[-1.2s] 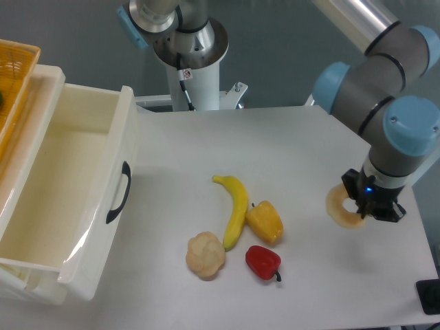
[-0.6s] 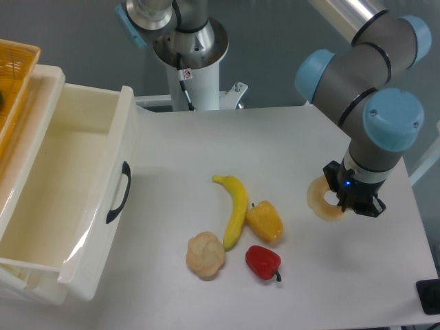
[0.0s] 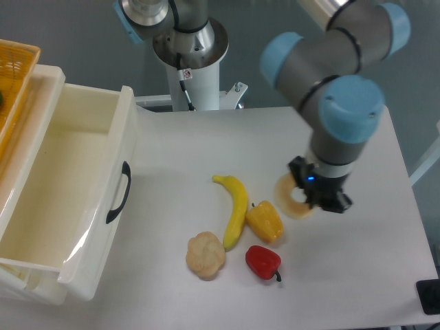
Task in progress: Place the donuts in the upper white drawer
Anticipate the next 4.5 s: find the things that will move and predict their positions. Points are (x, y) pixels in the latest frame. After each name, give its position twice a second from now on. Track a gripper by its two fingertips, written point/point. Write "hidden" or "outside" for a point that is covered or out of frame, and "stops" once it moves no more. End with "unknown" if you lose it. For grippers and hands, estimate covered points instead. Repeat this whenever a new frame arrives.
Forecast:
glazed ring donut: (294, 196) (223, 188) (147, 173) (73, 158) (57, 166) (61, 196) (70, 217) stops
gripper: (315, 200)/(315, 200) (240, 191)/(240, 191) (169, 173)/(169, 173) (94, 165)/(94, 165) (78, 178)/(70, 170) (81, 190)/(55, 163) (89, 192)/(55, 159) (169, 200)/(128, 168) (246, 194)/(210, 165) (313, 206)/(283, 176)

